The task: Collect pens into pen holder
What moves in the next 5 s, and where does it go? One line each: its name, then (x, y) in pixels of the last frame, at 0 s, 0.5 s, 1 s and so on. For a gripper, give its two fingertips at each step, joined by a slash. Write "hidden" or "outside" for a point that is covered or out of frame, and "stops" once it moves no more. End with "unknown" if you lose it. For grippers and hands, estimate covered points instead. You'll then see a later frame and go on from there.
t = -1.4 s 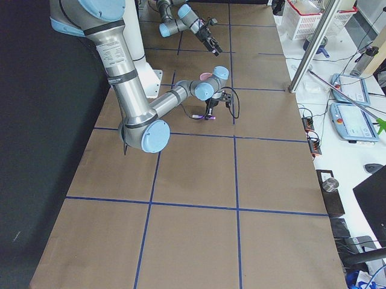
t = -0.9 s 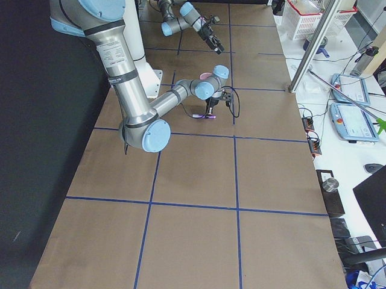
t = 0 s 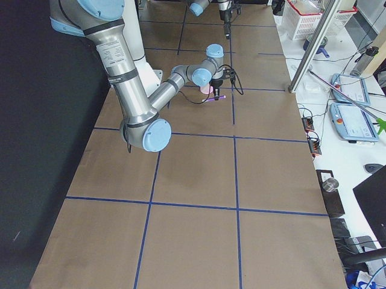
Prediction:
purple pen: (214, 99) (219, 92) (222, 82) (221, 70) (218, 70) (215, 71) (212, 71) (210, 75) (208, 78) (206, 81) hidden
robot's left gripper: (229, 35)/(228, 41) (233, 18)/(231, 24) (234, 8)/(231, 13) (231, 6)/(227, 11) (229, 7)/(226, 11) (229, 7)/(226, 11) (229, 7)/(226, 11) (229, 7)/(226, 11) (228, 7)/(225, 11) (224, 6)/(221, 10) (218, 2)/(215, 7)
robot's right gripper: (216, 98)/(216, 101) (224, 89)/(225, 91) (225, 82)/(225, 84) (223, 65)/(223, 68) (215, 61)/(215, 63) (215, 66)/(215, 68) (214, 69)/(214, 71) (211, 69)/(212, 72) (210, 64)/(212, 74) (223, 74)/(226, 84) (232, 90)/(235, 102)

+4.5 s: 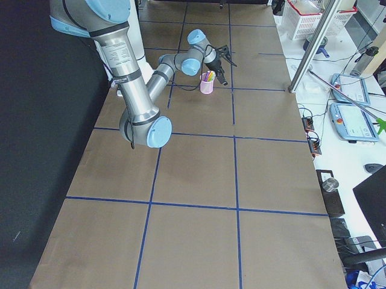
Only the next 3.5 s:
robot's left gripper: (223, 6)/(220, 10) (218, 2)/(215, 7) outside/(213, 5) stops
robot's right gripper: (223, 74)/(226, 85) (232, 90)/(235, 102) (236, 99)/(239, 112) (238, 123)/(240, 137) (241, 164)/(246, 182) (232, 190)/(235, 212) (216, 184)/(219, 206) (206, 187)/(207, 208)

